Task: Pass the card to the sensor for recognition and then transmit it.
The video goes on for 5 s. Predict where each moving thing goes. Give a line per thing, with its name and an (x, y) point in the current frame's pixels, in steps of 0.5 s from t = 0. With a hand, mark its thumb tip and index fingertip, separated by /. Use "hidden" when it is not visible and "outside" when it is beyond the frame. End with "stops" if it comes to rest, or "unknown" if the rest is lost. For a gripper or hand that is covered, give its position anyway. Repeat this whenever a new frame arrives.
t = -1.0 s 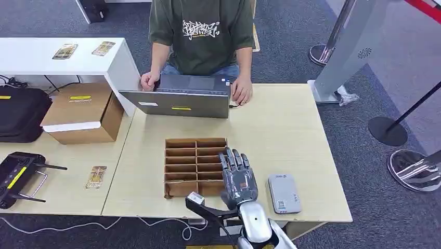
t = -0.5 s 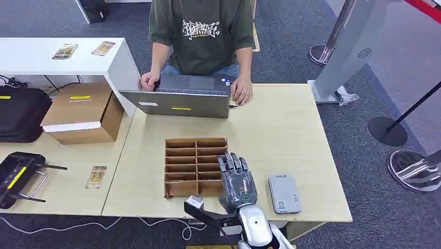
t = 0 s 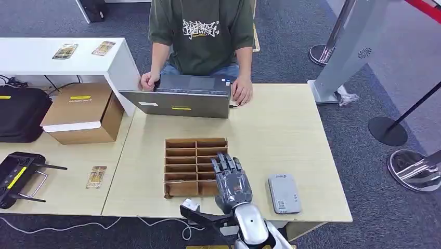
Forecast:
gold printed card: (215, 181) (215, 181) (215, 181) (215, 181) (215, 181) (215, 181) (215, 181) (215, 181) (218, 178) (228, 171) (254, 166)
five-fingered robot hand: (220, 184)/(213, 160) (220, 185)/(212, 162) (221, 184)/(214, 161) (223, 184)/(216, 160) (223, 185)/(216, 162) (220, 184)/(212, 160) (220, 182)/(213, 164) (220, 181)/(216, 172) (220, 179)/(217, 171) (229, 172)/(229, 164) (246, 164)/(248, 158)

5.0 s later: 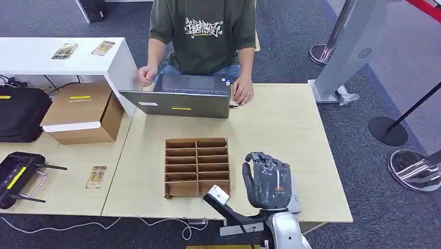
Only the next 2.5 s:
gold printed card: (254, 166) (292, 157) (318, 145) (298, 114) (261, 97) (224, 80)
five-fingered robot hand: (246, 164)/(248, 158) (293, 160)/(300, 155) (321, 150)/(329, 146) (300, 119)/(307, 113) (265, 102)/(267, 95) (229, 85)/(228, 77)
human hand on the left: (148, 78)/(146, 83) (195, 68)/(192, 76) (216, 84)/(213, 94) (212, 85)/(211, 92) (211, 77)/(208, 82) (211, 68)/(205, 71)

